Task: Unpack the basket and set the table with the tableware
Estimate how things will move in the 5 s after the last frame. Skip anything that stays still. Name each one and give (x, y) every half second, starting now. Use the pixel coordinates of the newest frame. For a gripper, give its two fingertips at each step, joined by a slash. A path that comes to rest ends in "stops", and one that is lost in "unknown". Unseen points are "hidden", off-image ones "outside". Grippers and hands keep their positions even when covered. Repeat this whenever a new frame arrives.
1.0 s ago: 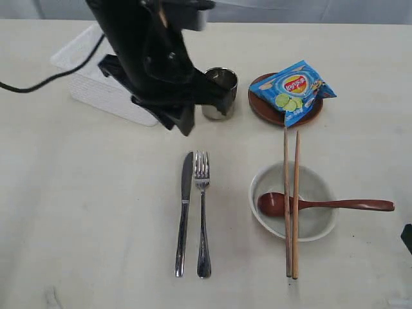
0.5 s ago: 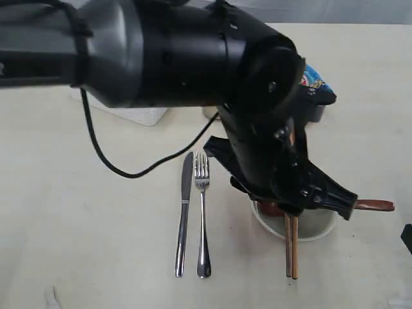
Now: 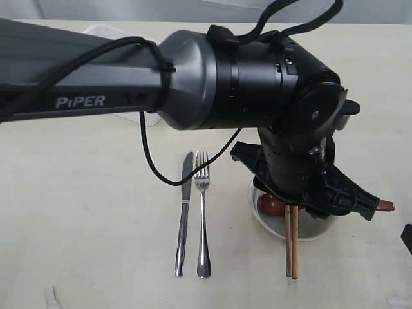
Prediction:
robot's left gripper: (288, 199)/(323, 216) (288, 203)/(322, 218) (291, 200)/(314, 210) (283, 165)/(320, 184) (295, 61)/(296, 62) (223, 7)/(223, 7) outside outside outside outside outside

